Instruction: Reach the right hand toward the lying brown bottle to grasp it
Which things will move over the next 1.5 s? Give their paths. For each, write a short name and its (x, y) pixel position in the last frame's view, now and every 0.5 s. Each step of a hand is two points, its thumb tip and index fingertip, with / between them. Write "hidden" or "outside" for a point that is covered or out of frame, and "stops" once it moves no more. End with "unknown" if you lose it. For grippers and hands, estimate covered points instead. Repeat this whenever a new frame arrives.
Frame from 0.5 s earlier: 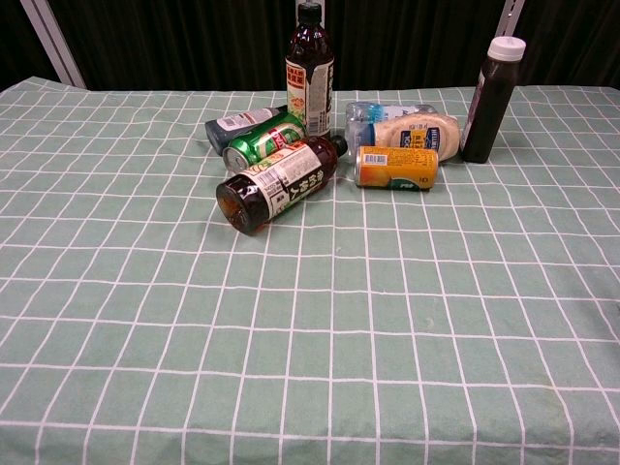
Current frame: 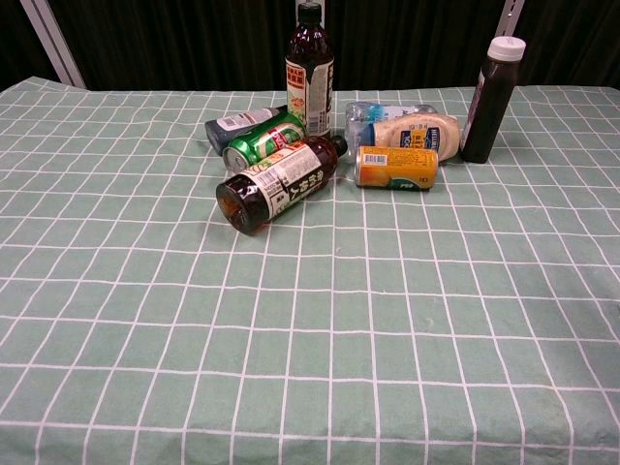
brown bottle with cream label: (278, 182) (278, 182) (278, 182) (259, 167)
five-fingered robot hand: outside (422, 221)/(323, 114) (286, 228)/(187, 164) (252, 210)/(185, 173)

